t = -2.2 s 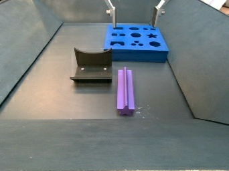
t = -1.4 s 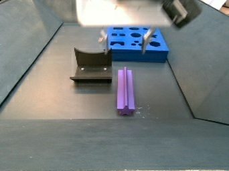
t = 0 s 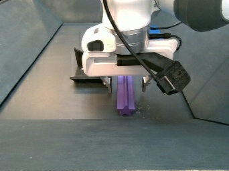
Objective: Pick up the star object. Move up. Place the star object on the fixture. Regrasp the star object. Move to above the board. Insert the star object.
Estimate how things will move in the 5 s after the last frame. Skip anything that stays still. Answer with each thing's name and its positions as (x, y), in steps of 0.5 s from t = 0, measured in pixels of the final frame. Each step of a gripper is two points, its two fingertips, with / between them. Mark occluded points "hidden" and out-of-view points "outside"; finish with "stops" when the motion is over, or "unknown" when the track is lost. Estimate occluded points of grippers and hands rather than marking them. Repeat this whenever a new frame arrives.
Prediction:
purple star peg: (126, 92) (128, 92) (131, 93) (132, 90) (132, 81) (133, 66) (137, 45) (131, 30) (119, 18) (109, 14) (100, 18)
gripper: (113, 90)/(141, 90) (120, 91)/(138, 91) (123, 92)/(135, 92) (124, 92)/(136, 92) (124, 81)/(137, 81) (124, 68)/(139, 68) (126, 47)/(143, 47) (119, 28)/(135, 28) (109, 13)/(123, 14) (99, 17)/(113, 18) (86, 16)/(100, 16)

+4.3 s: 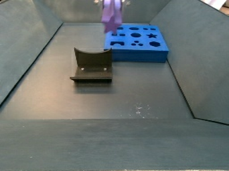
purple star peg: (112, 12) (104, 16) (95, 21) (93, 36) (92, 50) (91, 53) stops
gripper: (104, 15)/(118, 16) (91, 16)/(105, 17) (84, 15)/(98, 16) (86, 33)/(99, 32) (87, 53)/(98, 53) (86, 54)/(97, 54) (77, 45)/(103, 45) (73, 24)/(102, 24) outside outside outside

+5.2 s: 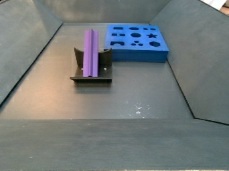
purple star peg: (91, 53) (91, 53) (91, 53) (91, 53) (91, 53) (91, 53) (92, 53) (93, 49) (93, 34) (93, 14) (95, 1)
gripper: outside outside outside outside outside (78, 17)/(106, 15) (80, 37)/(106, 35) (87, 41)/(99, 40) (87, 24)/(100, 23) (88, 2)/(102, 1) outside

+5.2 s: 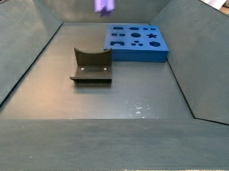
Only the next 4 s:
purple star peg: (104, 0) hidden hidden hidden hidden (152, 1) (153, 4) (154, 10) (154, 16)
gripper: outside outside outside outside outside outside outside (150, 1)/(160, 2) (150, 8)/(160, 10)

